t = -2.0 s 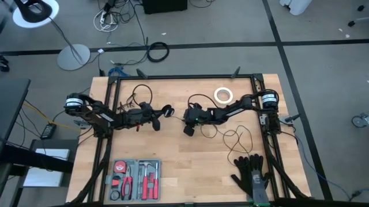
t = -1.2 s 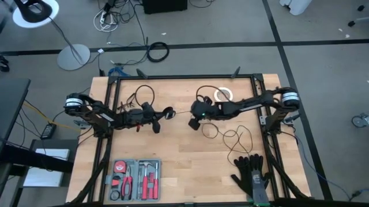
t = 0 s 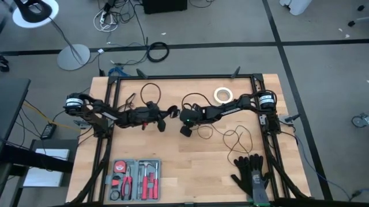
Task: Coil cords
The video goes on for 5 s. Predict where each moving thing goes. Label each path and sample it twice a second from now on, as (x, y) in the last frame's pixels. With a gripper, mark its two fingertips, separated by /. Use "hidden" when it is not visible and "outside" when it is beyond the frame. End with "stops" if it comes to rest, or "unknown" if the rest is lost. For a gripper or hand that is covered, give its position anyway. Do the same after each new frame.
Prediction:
black computer mouse: (174, 112) (168, 113) (167, 113) (167, 115) (168, 118) (171, 120) (173, 119) stops
robot's left gripper: (170, 112)/(170, 112) (165, 114)/(165, 114) (164, 114)/(164, 114) (165, 115)/(165, 115) (164, 118)/(164, 118) (169, 120)/(169, 120) (170, 119)/(170, 119) (170, 118)/(170, 118) (172, 118)/(172, 119) stops
robot's right gripper: (185, 121)/(185, 121) (197, 127)/(197, 126) (214, 122)/(215, 121) (196, 115)/(196, 115) (177, 114)/(177, 113) (174, 120)/(174, 118) (176, 121)/(176, 120) stops

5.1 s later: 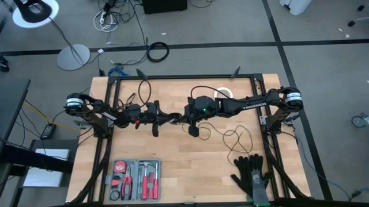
black computer mouse: (175, 118) (173, 114) (171, 111) (170, 110) (170, 110) (170, 109) (171, 111) (173, 114) (176, 111) (178, 106) (177, 107)
robot's left gripper: (174, 118)/(174, 119) (172, 115)/(172, 115) (167, 110)/(167, 110) (167, 111)/(167, 111) (167, 111)/(167, 111) (168, 110)/(168, 110) (169, 114)/(169, 114) (170, 115)/(170, 115) (174, 111)/(174, 111) (176, 107)/(176, 107) (177, 108)/(177, 108)
robot's right gripper: (177, 119)/(177, 119) (184, 121)/(184, 119) (186, 121)/(187, 119) (182, 126)/(183, 124) (183, 129)/(184, 126) (180, 132)/(181, 129) (186, 121)/(186, 121) (185, 105)/(185, 105) (170, 110)/(170, 110) (174, 120)/(174, 120) (187, 122)/(187, 122)

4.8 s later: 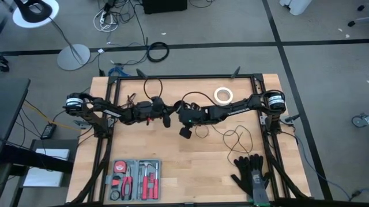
black computer mouse: (180, 107) (174, 108) (169, 115) (175, 116) (179, 115) (182, 112) (181, 113) (177, 116) (173, 119) (171, 121) (171, 122)
robot's left gripper: (177, 108)/(177, 108) (171, 109)/(171, 109) (167, 116)/(167, 116) (172, 119)/(172, 119) (176, 113)/(176, 113) (179, 110)/(179, 110) (178, 114)/(178, 114) (174, 116)/(174, 116) (172, 119)/(172, 119) (169, 122)/(169, 122) (169, 123)/(169, 123)
robot's right gripper: (181, 121)/(181, 121) (196, 121)/(196, 121) (202, 111)/(202, 111) (195, 110)/(195, 110) (176, 116)/(176, 116) (181, 125)/(181, 125) (194, 118)/(194, 118) (186, 112)/(186, 112) (195, 118)/(195, 118) (205, 120)/(205, 119) (194, 124)/(195, 121)

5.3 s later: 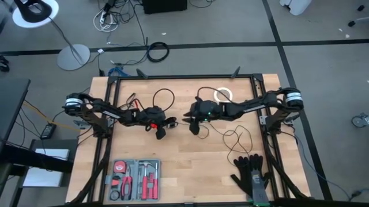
black computer mouse: (171, 122) (171, 125) (171, 126) (172, 126) (174, 127) stops
robot's right gripper: (183, 120)/(184, 116) (174, 127)/(174, 124) (175, 128)/(175, 128) (175, 129)/(175, 129) (175, 133)/(175, 133) (175, 133)/(175, 133) (175, 134)/(175, 134) (176, 133)/(176, 133) stops

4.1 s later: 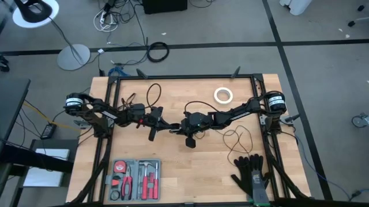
black computer mouse: (175, 128) (176, 128) (176, 128) (177, 128) (176, 126) (176, 124) (174, 121) (168, 114) (167, 113) (167, 114) (169, 117)
robot's left gripper: (172, 128)/(172, 128) (173, 125)/(173, 125) (172, 121)/(172, 122) (172, 122)/(172, 125) (172, 124)/(172, 126) (173, 125)/(173, 125) (170, 120)/(170, 120) (163, 112)/(163, 112) (162, 113)/(162, 113) stops
robot's right gripper: (177, 132)/(177, 132) (178, 132)/(178, 132) (178, 132)/(178, 132) (178, 132)/(178, 132) (177, 132)/(177, 132) (176, 133)/(176, 131) (189, 129)/(189, 127) (186, 123)/(187, 122) (182, 122)/(183, 119) (187, 123)/(187, 122) (195, 115)/(195, 115)

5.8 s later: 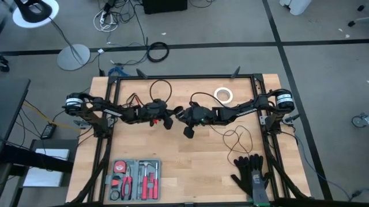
black computer mouse: (179, 113) (182, 113) (178, 111) (175, 111) (173, 110) (172, 111) (173, 115) (174, 116) (176, 116) (176, 116) (172, 117)
robot's left gripper: (175, 112)/(175, 112) (180, 112)/(180, 112) (173, 111)/(173, 111) (167, 110)/(167, 110) (166, 110)/(166, 110) (167, 111)/(167, 111) (169, 114)/(169, 114) (170, 116)/(170, 116) (173, 115)/(173, 115) (173, 115)/(173, 115) (167, 117)/(167, 117)
robot's right gripper: (179, 120)/(179, 120) (181, 121)/(181, 121) (186, 122)/(186, 121) (185, 122)/(186, 122) (184, 125)/(184, 124) (185, 129)/(186, 128) (198, 119)/(198, 119) (183, 115)/(183, 115) (171, 124)/(171, 124) (185, 127)/(185, 127) (191, 127)/(191, 127)

